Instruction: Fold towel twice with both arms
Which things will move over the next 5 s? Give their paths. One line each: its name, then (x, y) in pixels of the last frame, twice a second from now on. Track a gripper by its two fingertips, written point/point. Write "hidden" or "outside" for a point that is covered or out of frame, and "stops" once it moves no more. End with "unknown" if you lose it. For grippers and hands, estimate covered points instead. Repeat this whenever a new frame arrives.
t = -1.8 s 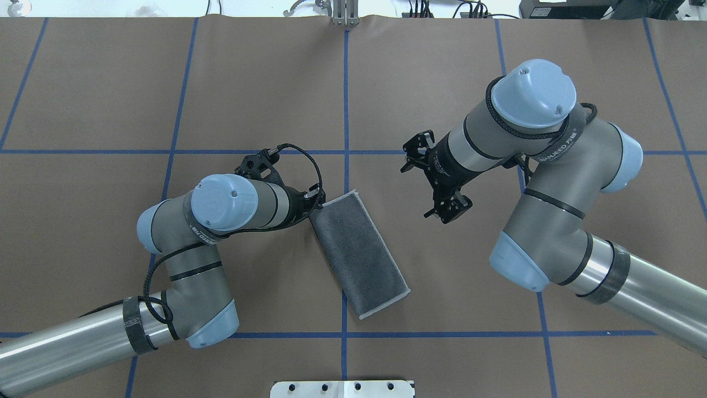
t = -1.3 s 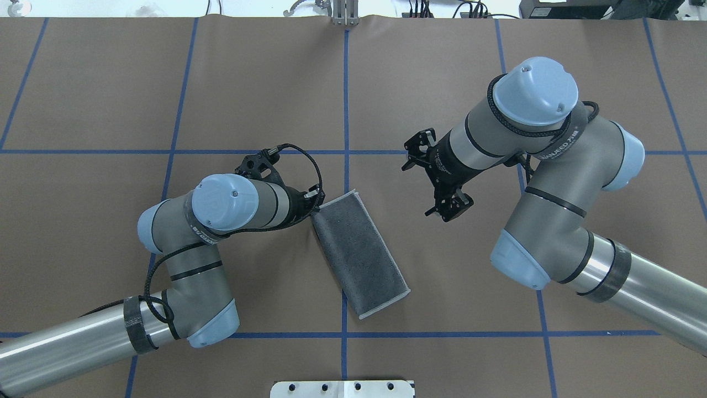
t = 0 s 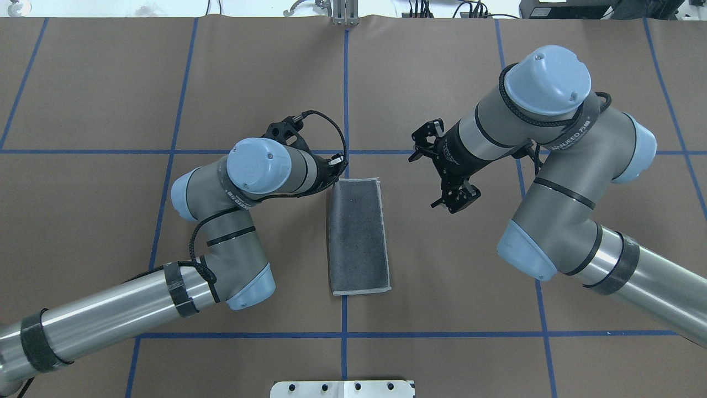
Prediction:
grey towel with pink inner side: (358, 235) (357, 220) (357, 210) stops
robot's left gripper: (335, 177)/(335, 177) (344, 156)/(345, 155) (334, 153)/(355, 139) (296, 182)/(320, 165) (307, 213)/(320, 202) (317, 239)/(326, 233) (320, 249)/(329, 243) (321, 257)/(330, 251) (322, 262)/(331, 255) (324, 265)/(333, 259) (330, 264)/(331, 264)
robot's right gripper: (414, 162)/(434, 203) (419, 159)/(440, 201) (424, 152)/(444, 193) (428, 148)/(448, 189) (431, 143)/(452, 185) (434, 138)/(456, 179) (435, 137)/(457, 178) (437, 134)/(458, 175) (440, 133)/(461, 174) (443, 134)/(465, 174) (450, 131)/(474, 170)

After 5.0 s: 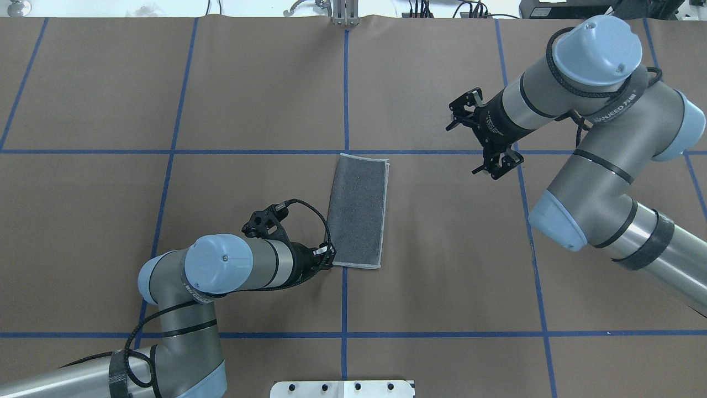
grey towel with pink inner side: (357, 210) (358, 210) (359, 207) (361, 196) (362, 186) (361, 175) (360, 175) stops
robot's left gripper: (331, 264)/(331, 264) (338, 260)/(338, 260) (347, 241)/(348, 240) (358, 198)/(359, 198) (353, 158)/(353, 158) (354, 146)/(354, 146) (348, 148)/(349, 147) (338, 158)/(357, 141) (347, 165)/(370, 145) (344, 186)/(366, 167) (334, 196)/(356, 176)
robot's right gripper: (450, 131)/(474, 170) (454, 130)/(479, 169) (459, 131)/(484, 169) (463, 132)/(488, 170) (466, 134)/(492, 171) (466, 135)/(492, 172) (466, 135)/(492, 172) (464, 134)/(490, 171) (465, 134)/(491, 170) (469, 129)/(495, 166) (470, 128)/(496, 165)

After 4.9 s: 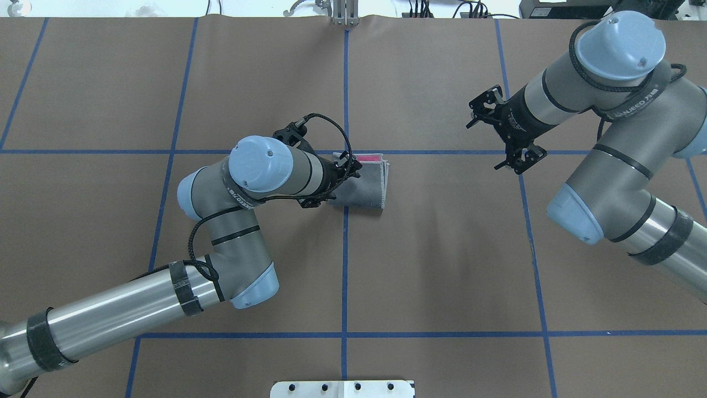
robot's left gripper: (335, 194)/(357, 175) (325, 196)/(348, 175) (290, 187)/(313, 165) (255, 189)/(278, 168) (244, 191)/(267, 169) stops
robot's right gripper: (471, 128)/(496, 165) (465, 126)/(491, 163) (419, 119)/(445, 153) (379, 143)/(410, 161) (360, 146)/(390, 151) (359, 147)/(383, 148) (369, 153)/(389, 152) (375, 156)/(390, 155) (375, 160)/(389, 158) stops

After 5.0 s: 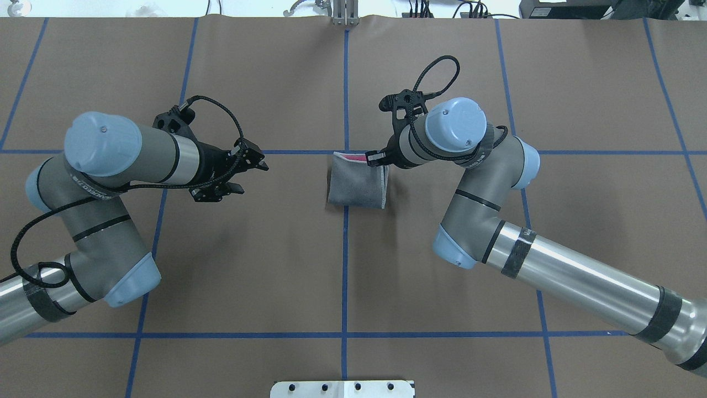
robot's left gripper: (243, 189)/(265, 168) (243, 189)/(266, 167) (244, 189)/(266, 167) (244, 188)/(267, 167) (244, 188)/(267, 167) (245, 188)/(267, 166) (245, 188)/(267, 167) (245, 188)/(267, 167) (246, 187)/(268, 166) (249, 188)/(271, 166) (274, 175)/(296, 152)
robot's right gripper: (376, 162)/(387, 160) (375, 162)/(385, 160) (375, 160)/(384, 158) (376, 160)/(385, 158) (381, 160)/(382, 160) (381, 160)/(381, 160) (383, 151)/(383, 151) (387, 149)/(387, 149) stops

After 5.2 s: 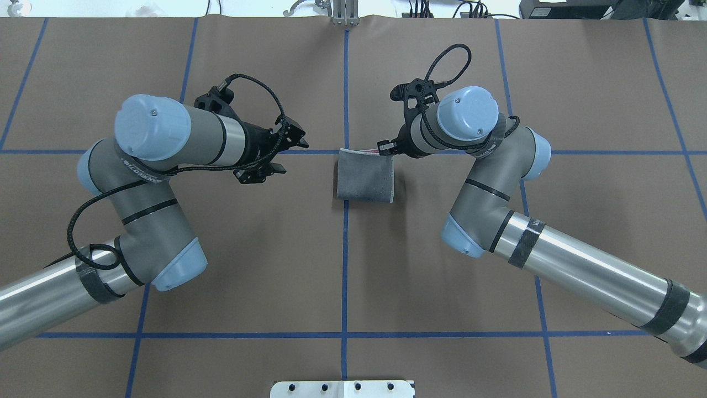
robot's left gripper: (285, 168)/(306, 144) (314, 161)/(334, 137) (331, 173)/(350, 150) (335, 177)/(355, 155) (341, 182)/(359, 162) (346, 185)/(360, 170) (344, 187)/(356, 174) (342, 189)/(355, 176) (344, 187)/(356, 174) (327, 180)/(339, 166) (319, 171)/(331, 157)
robot's right gripper: (392, 151)/(392, 151) (392, 151)/(392, 151) (392, 151)/(392, 151) (392, 151)/(392, 151) (393, 151)/(393, 151) (393, 152)/(393, 152) (393, 152)/(393, 152) (394, 152)/(394, 152) (394, 152)/(394, 152) (394, 149)/(402, 148) (440, 146)/(472, 145)

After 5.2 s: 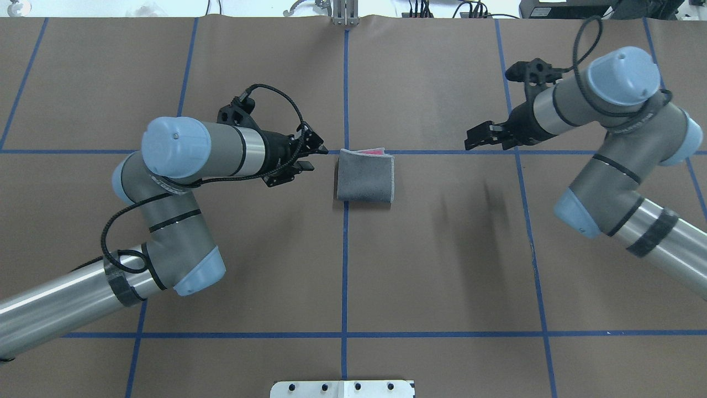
robot's left gripper: (310, 165)/(322, 150) (206, 146)/(226, 123) (63, 149)/(96, 133) outside outside outside outside outside outside outside outside
robot's right gripper: (467, 146)/(501, 146) (549, 139)/(585, 143) (627, 127)/(665, 130) (692, 124)/outside (705, 140)/outside (705, 146)/outside (704, 146)/outside (702, 146)/outside outside outside (705, 143)/outside

